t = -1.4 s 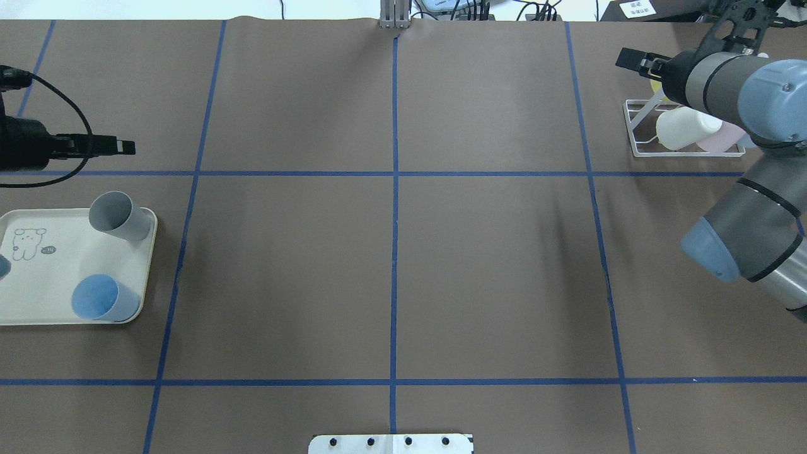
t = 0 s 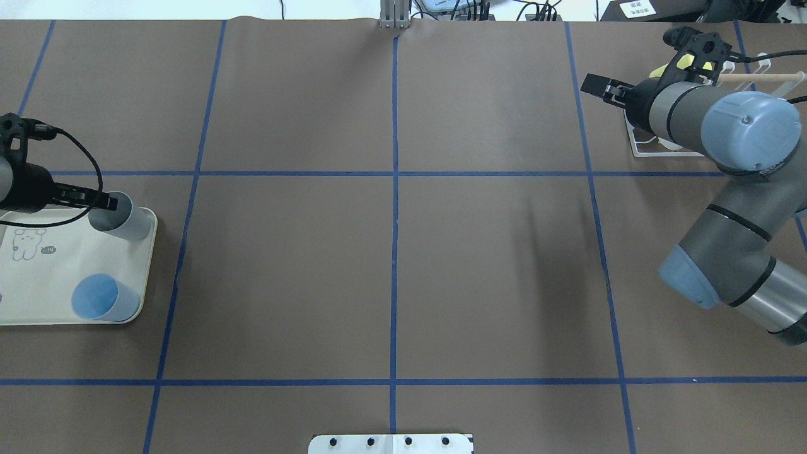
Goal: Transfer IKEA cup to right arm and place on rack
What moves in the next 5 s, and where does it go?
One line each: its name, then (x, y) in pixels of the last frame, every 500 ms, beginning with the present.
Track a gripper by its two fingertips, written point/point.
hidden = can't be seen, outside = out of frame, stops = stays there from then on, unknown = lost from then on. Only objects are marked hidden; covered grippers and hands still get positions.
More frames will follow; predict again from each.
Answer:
grey cup: (120, 217) (135, 195) (150, 173) (190, 146) (257, 113) (295, 95) (310, 88) (321, 104) (332, 122) (342, 140) (342, 145)
robot's left gripper: (88, 200)/(117, 204) (103, 209)/(105, 209) (111, 187)/(112, 187) (157, 150)/(158, 150) (234, 132)/(235, 130) (284, 106)/(284, 105) (296, 110)/(296, 109) (305, 126)/(305, 125) (318, 148)/(318, 147) (330, 168)/(329, 166) (331, 173)/(330, 171)
robot's right gripper: (587, 85)/(630, 101) (587, 87)/(630, 103) (572, 90)/(615, 105) (517, 109)/(559, 125) (441, 128)/(481, 153) (373, 134)/(405, 179) (362, 123)/(383, 179) (359, 115)/(374, 177) (358, 114)/(371, 176) (358, 113)/(371, 176) (356, 115)/(367, 171)

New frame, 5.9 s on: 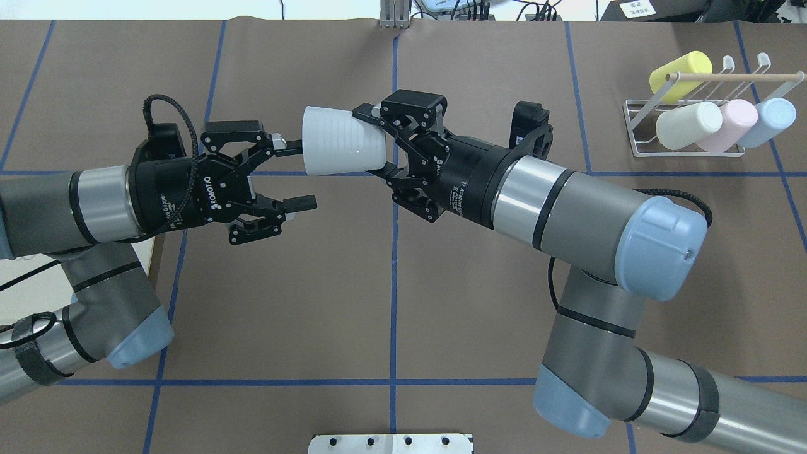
grey cup: (343, 140) (411, 105) (503, 58) (592, 20) (708, 4) (722, 22) (737, 39) (744, 49) (744, 52) (736, 60) (728, 68)
robot's left gripper: (302, 200)/(294, 142) (260, 180)/(271, 132) (218, 165)/(247, 138) (180, 152)/(219, 135) (166, 147)/(207, 134) (167, 146)/(208, 133) (167, 145)/(208, 132) (167, 142)/(209, 128) (163, 143)/(205, 129) (144, 148)/(186, 135) (83, 172)/(137, 168)
robot's right gripper: (363, 109)/(371, 155) (410, 83)/(431, 114) (499, 35)/(532, 52) outside outside (717, 2)/(756, 4) (728, 18)/(767, 20) (736, 26)/(775, 28) (735, 28)/(780, 31) (731, 28)/(785, 32) (716, 25)/(768, 29)

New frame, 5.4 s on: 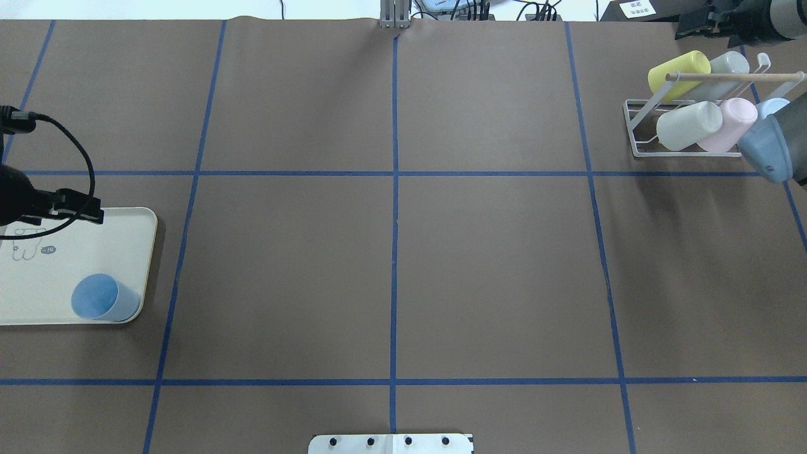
light blue cup: (106, 299) (106, 299) (106, 299) (106, 299) (106, 299) (107, 299) (116, 300) (132, 301) (224, 233) (285, 178) (310, 131)
robot's left gripper: (42, 218)/(99, 217) (19, 267)/(74, 268) (34, 297)/(87, 301) (39, 303)/(90, 306) (49, 304)/(95, 307) (62, 308)/(102, 310) (85, 310)/(89, 310) (107, 302)/(108, 302) (197, 245)/(199, 245) (269, 192)/(271, 191) (302, 149)/(303, 148)
robot's right gripper: (680, 34)/(729, 41) (652, 50)/(700, 56) (648, 53)/(695, 61) (648, 56)/(696, 63) (646, 58)/(694, 64) (646, 59)/(693, 65) (645, 60)/(692, 67) (632, 64)/(679, 72) (595, 74)/(640, 88) (564, 85)/(607, 105) (538, 87)/(577, 116)

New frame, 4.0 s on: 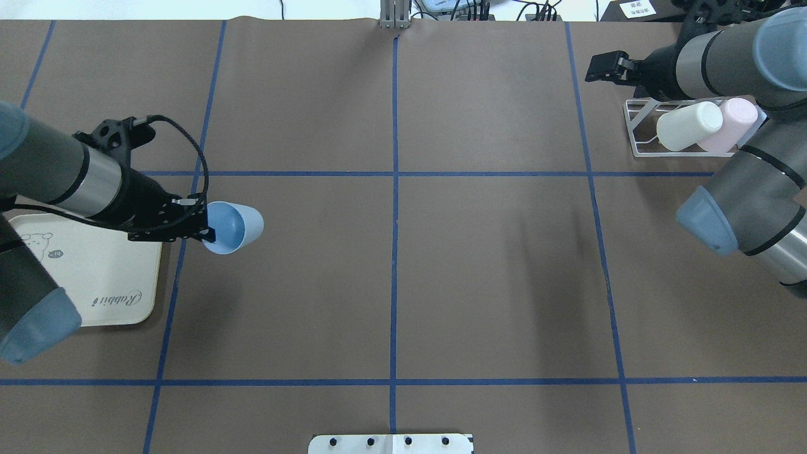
light blue cup: (232, 227) (290, 174) (311, 128) (320, 108) (343, 106) (362, 108) (374, 110) (381, 112) (386, 112) stops
robot's left gripper: (205, 240)/(207, 240) (273, 188)/(274, 187) (303, 147)/(304, 145) (319, 128)/(320, 126) (345, 132)/(345, 130) (359, 136)/(359, 135) (375, 141)/(375, 139) (379, 142)/(379, 140) (384, 140)/(384, 138) (386, 142)/(386, 140) (386, 156)/(382, 120)
robot's right gripper: (592, 75)/(636, 89) (562, 86)/(604, 107) (536, 87)/(575, 116) (496, 79)/(526, 122) (448, 65)/(468, 124) (426, 61)/(437, 128) (414, 63)/(423, 131) (409, 67)/(419, 135) (404, 74)/(415, 141) (399, 76)/(409, 136) (395, 82)/(404, 130)

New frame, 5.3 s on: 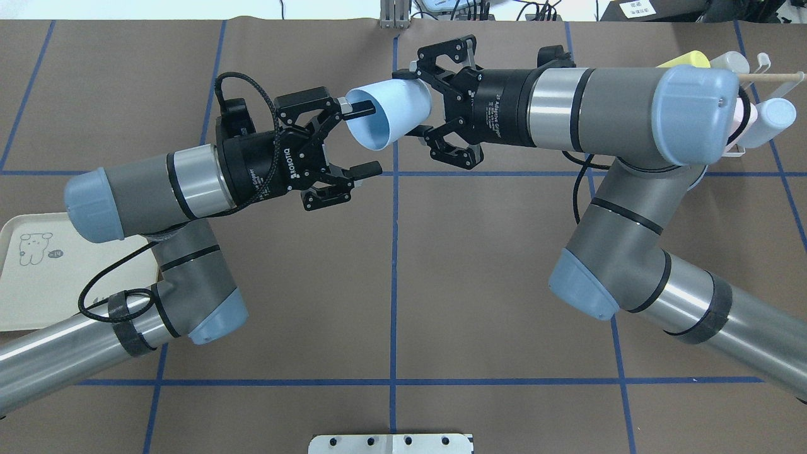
light blue cup: (388, 112) (441, 58) (564, 19) (640, 5) (696, 10) (752, 16) (783, 24) (779, 36) (772, 45) (768, 59) (757, 67)
robot's left gripper: (376, 163)/(369, 107) (322, 142)/(312, 85) (241, 129)/(239, 83) (178, 113)/(196, 81) (141, 90)/(175, 68) (109, 78)/(153, 68) (100, 74)/(148, 67) (96, 77)/(144, 69) stops
robot's right gripper: (398, 74)/(406, 123) (466, 11)/(475, 58) outside/(588, 14) outside outside outside outside (779, 3)/outside (773, 12)/outside (772, 22)/outside (761, 27)/outside

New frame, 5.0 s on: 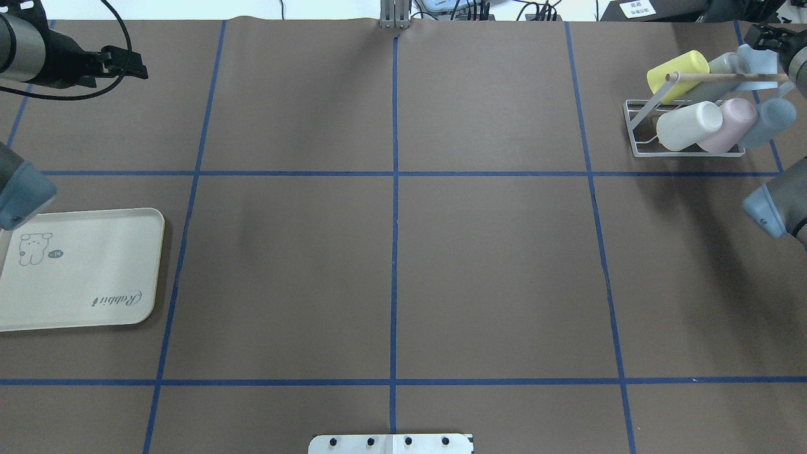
robot's left gripper: (96, 81)/(144, 75) (78, 85)/(128, 87) (70, 85)/(120, 89) outside/(51, 84) outside outside outside outside outside outside outside
robot's right gripper: (760, 26)/outside (751, 21)/(804, 28) (766, 6)/outside outside outside outside outside outside outside outside outside

